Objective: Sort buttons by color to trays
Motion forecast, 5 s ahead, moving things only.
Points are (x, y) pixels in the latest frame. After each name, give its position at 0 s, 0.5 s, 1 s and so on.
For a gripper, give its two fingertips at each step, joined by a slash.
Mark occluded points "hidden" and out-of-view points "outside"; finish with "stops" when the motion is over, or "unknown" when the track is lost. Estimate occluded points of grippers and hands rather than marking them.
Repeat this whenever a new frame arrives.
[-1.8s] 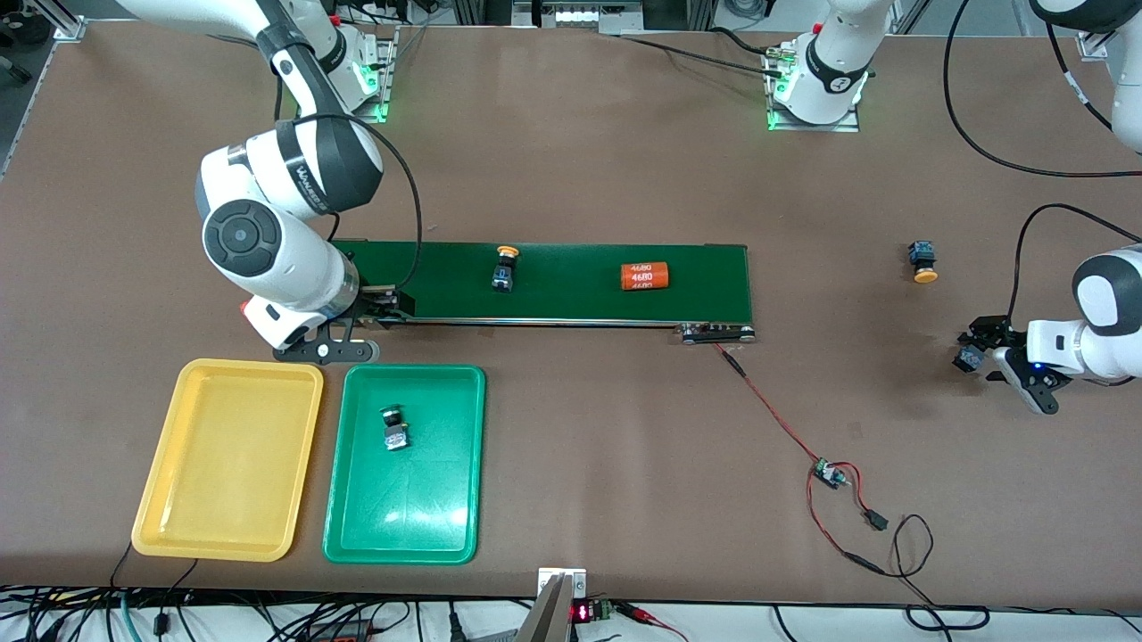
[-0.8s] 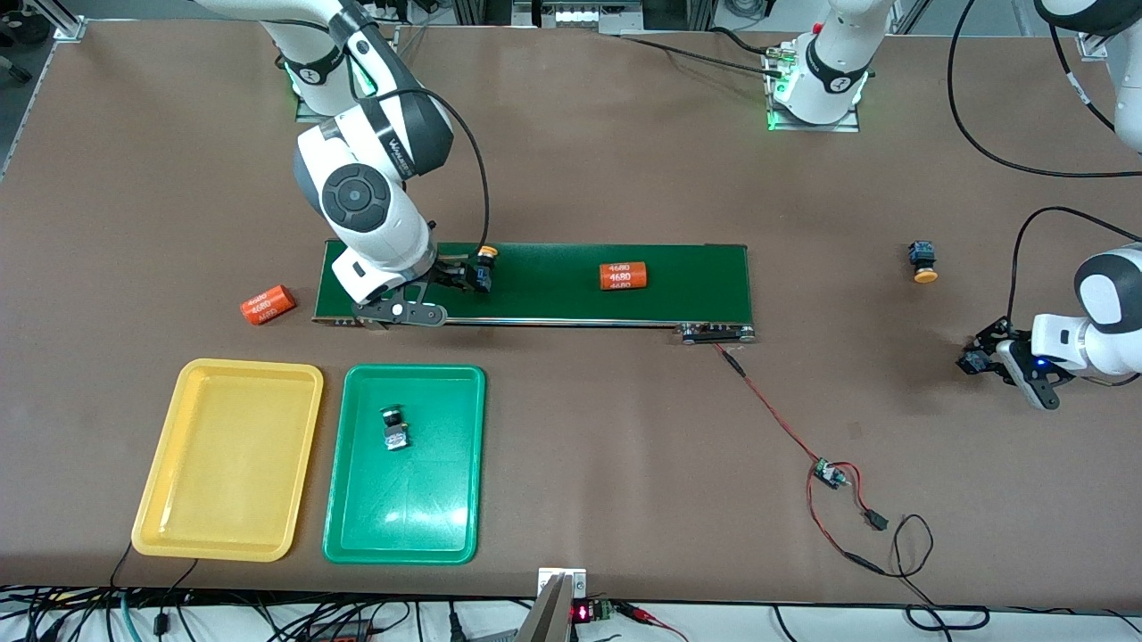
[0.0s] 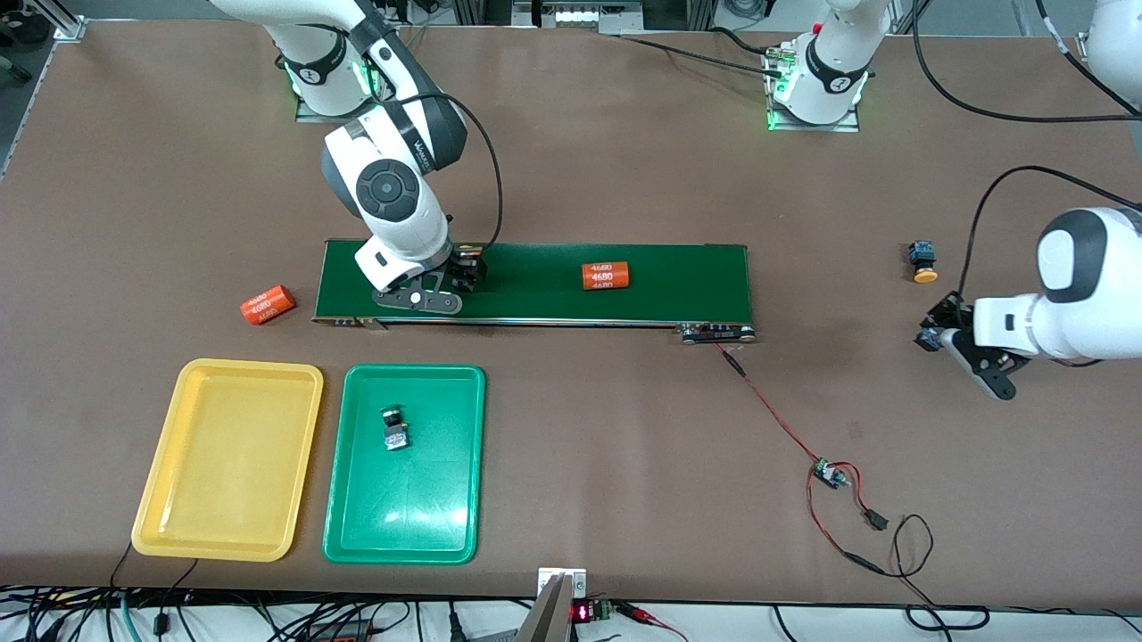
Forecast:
yellow push button: (466, 268) (456, 268) (447, 268) (438, 267) (429, 266) (396, 277) (315, 306) (242, 347) (202, 390) (213, 405) (223, 410)
orange cylinder: (605, 275) (595, 275) (586, 275) (575, 275) (564, 275) (553, 275) (542, 275) (531, 275) (520, 275) (510, 275) (497, 275)
green push button: (933, 332) (874, 308) (817, 286) (776, 274) (742, 269) (720, 274) (709, 280) (702, 283) (699, 285) (688, 285) (678, 285)
robot's left gripper: (924, 324)/(939, 341) (852, 299)/(873, 310) (806, 292)/(829, 300) (769, 279)/(792, 285) (735, 273)/(757, 280) (717, 278)/(738, 284) (703, 282)/(723, 289) (692, 285)/(712, 291) (686, 284)/(722, 297) (728, 295)/(776, 307) (822, 312)/(864, 327)
robot's right gripper: (419, 275)/(469, 281) (419, 269)/(467, 275) (423, 270)/(463, 274) (413, 274)/(452, 278) (416, 279)/(437, 281) (394, 292)/(411, 293) (303, 323)/(323, 322) (241, 359)/(260, 355) (211, 403)/(229, 396) (209, 420)/(227, 413) (201, 425)/(237, 411)

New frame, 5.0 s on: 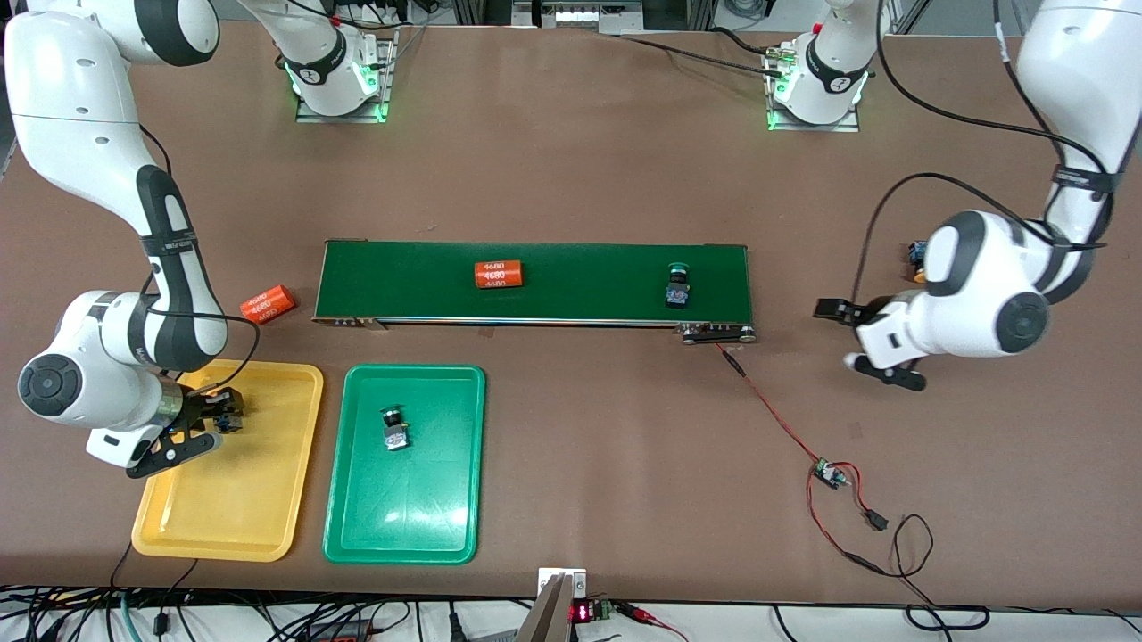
orange cylinder: (498, 275) (487, 273) (475, 273) (464, 273) (453, 273) (443, 273) (431, 273) (420, 273) (408, 273) (396, 272) (385, 271)
green push button: (678, 285) (666, 285) (655, 285) (644, 285) (632, 285) (622, 285) (611, 285) (599, 285) (586, 285) (574, 284) (563, 284)
yellow push button: (923, 262) (923, 262) (923, 262) (923, 262) (923, 262) (922, 263) (915, 271) (901, 280) (829, 271) (753, 256) (724, 265)
robot's left gripper: (818, 312)/(861, 327) (875, 295)/(916, 305) (910, 277)/(949, 280) (909, 254)/(947, 255) (903, 251)/(939, 254) (906, 250)/(923, 253) (905, 255)/(922, 259) (892, 264)/(912, 270) (824, 258)/(845, 266) (744, 246)/(766, 253) (725, 262)/(746, 269)
robot's right gripper: (202, 425)/(237, 411) (195, 414)/(245, 399) (197, 380)/(252, 374) (227, 314)/(284, 312) (280, 282)/(335, 282) (335, 275)/(387, 277) (379, 258)/(430, 261) (401, 252)/(451, 257) (426, 255)/(475, 261) (455, 257)/(504, 264) (459, 262)/(508, 269)

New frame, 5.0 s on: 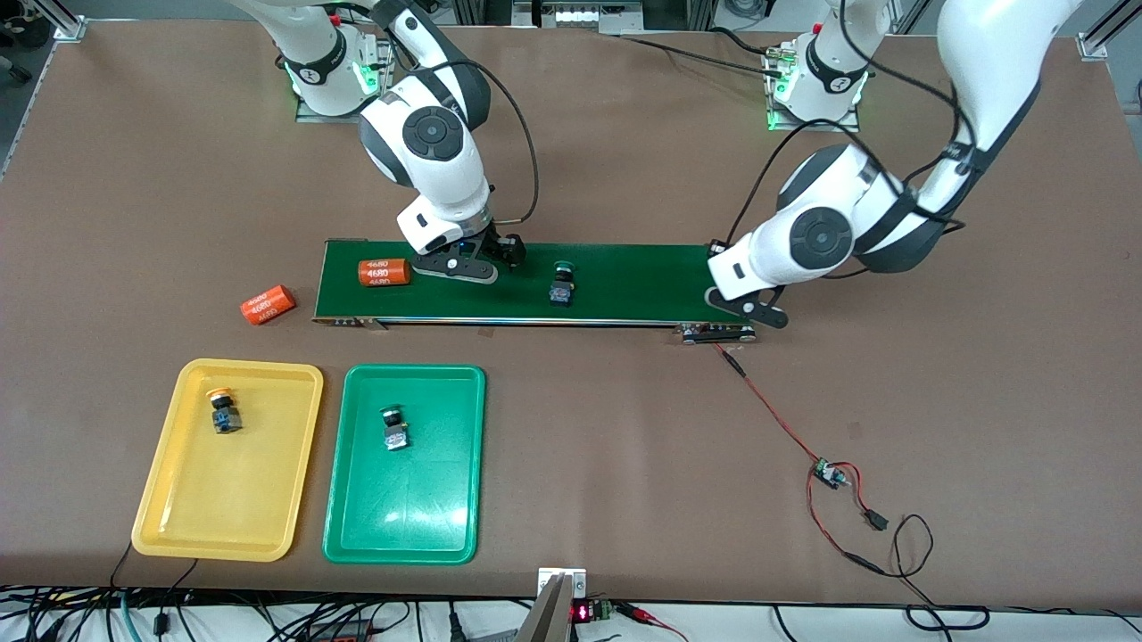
orange cylinder: (384, 271) (371, 271) (361, 271) (348, 271) (338, 271) (327, 271) (319, 288) (311, 305) (307, 319) hidden hidden
green push button: (562, 284) (550, 284) (539, 284) (527, 284) (516, 282) (507, 280) (490, 289) (472, 299) (447, 315) (411, 363) (427, 416)
yellow push button: (721, 266) (705, 275) (705, 276) (696, 278) (692, 280) (691, 280) (681, 280) (670, 280) (659, 280) (647, 280) (636, 280)
robot's left gripper: (723, 263)/(743, 270) (709, 268)/(729, 275) (709, 269)/(730, 276) (701, 265)/(721, 271) (692, 265)/(718, 273) (693, 278)/(742, 292) (743, 287)/(800, 296) (821, 314)/(883, 313) (911, 322)/(972, 315) (979, 296)/(1045, 288) (1004, 258)/(1073, 250)
robot's right gripper: (459, 262)/(508, 270) (461, 264)/(509, 272) (463, 266)/(511, 274) (477, 270)/(525, 277) (479, 273)/(527, 280) (473, 278)/(520, 285) (476, 284)/(511, 289) (470, 296)/(491, 299) (429, 318)/(452, 322) (396, 369)/(421, 371) (419, 425)/(442, 425)

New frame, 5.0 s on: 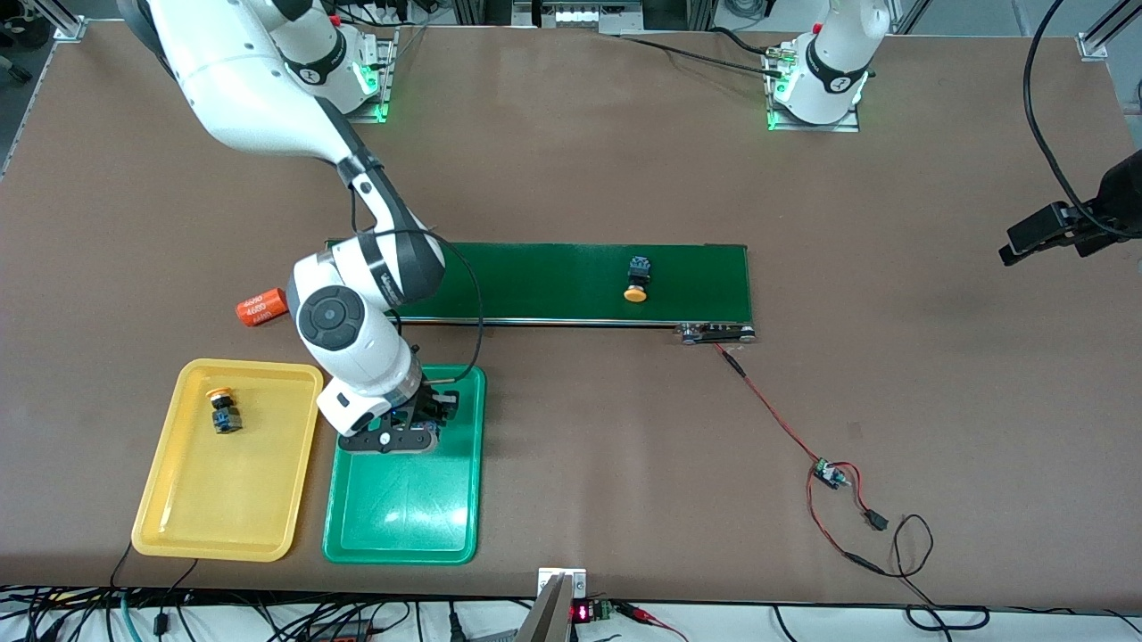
green push button: (426, 416) (433, 434) (437, 441) stops
yellow push button: (637, 280) (626, 280) (616, 280) (606, 279) (596, 278) (586, 278) (575, 278) (565, 278) (553, 278) (541, 278) (531, 278)
robot's left gripper: (1004, 258)/(1073, 251) (998, 254)/(1066, 246) (1001, 240)/(1070, 233) (1019, 233)/(1091, 229) stops
robot's right gripper: (418, 423)/(441, 423) (419, 439)/(441, 439) (414, 440)/(445, 439) (407, 439)/(450, 437) (400, 439)/(451, 437) (383, 422)/(435, 421) (361, 407)/(415, 407) (331, 370)/(389, 370) (302, 322)/(360, 323) (303, 291)/(360, 291) (324, 269)/(378, 275)

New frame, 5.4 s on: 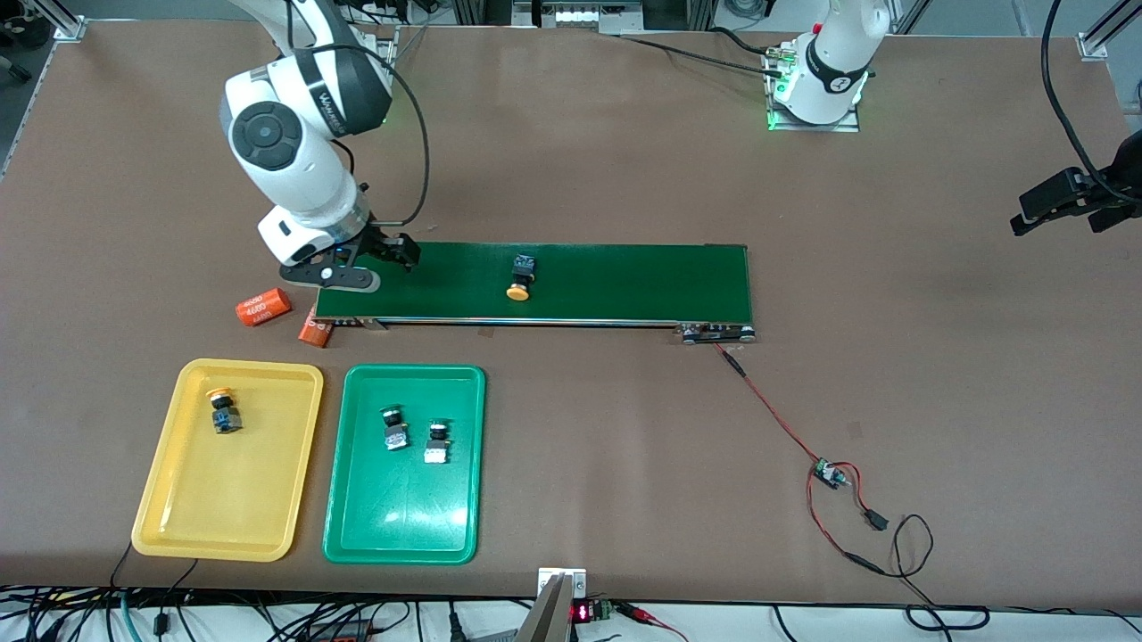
yellow push button: (521, 278) (509, 278) (496, 278) (484, 278) (472, 276) (461, 276) (450, 276) (440, 275) (430, 274) (385, 284) (313, 307)
robot's left gripper: (1015, 229)/(1087, 226) (1015, 229)/(1087, 226) (1015, 229)/(1087, 226) (1015, 229)/(1087, 226) (1016, 229)/(1088, 226) (1016, 230)/(1088, 227) (1018, 231)/(1089, 227) (1017, 231)/(1089, 227) (1013, 229)/(1084, 226) (1039, 219)/(1112, 213) (1029, 236)/(1100, 230)
robot's right gripper: (352, 262)/(405, 268) (378, 258)/(429, 264) (392, 266)/(442, 273) (397, 266)/(445, 274) (406, 265)/(454, 272) (409, 266)/(457, 270) (409, 267)/(458, 270) (409, 269)/(456, 272) (416, 275)/(445, 277) (397, 283)/(418, 284) (308, 309)/(334, 310)

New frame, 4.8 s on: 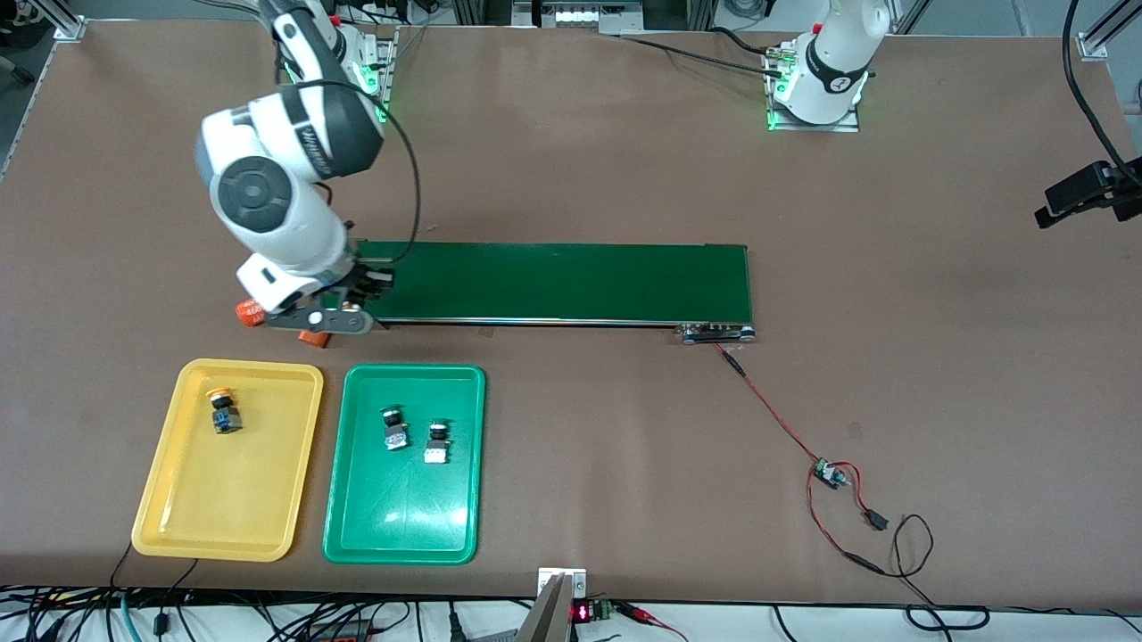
yellow push button: (362, 289) (260, 326) (233, 359) (233, 401) (247, 419) (259, 422) (271, 426) stops
robot's left gripper: (1040, 221)/(1113, 215) (1009, 254)/(1080, 251) (1031, 252)/(1106, 249) (1025, 252)/(1098, 250) stops
robot's right gripper: (350, 293)/(375, 295) (256, 324)/(282, 324) (222, 356)/(248, 352) (226, 402)/(247, 393) (242, 430)/(262, 419) (249, 433)/(268, 422) (251, 428)/(287, 410) (257, 425)/(299, 403) (241, 417)/(285, 394) (223, 398)/(270, 378) (178, 355)/(233, 343)

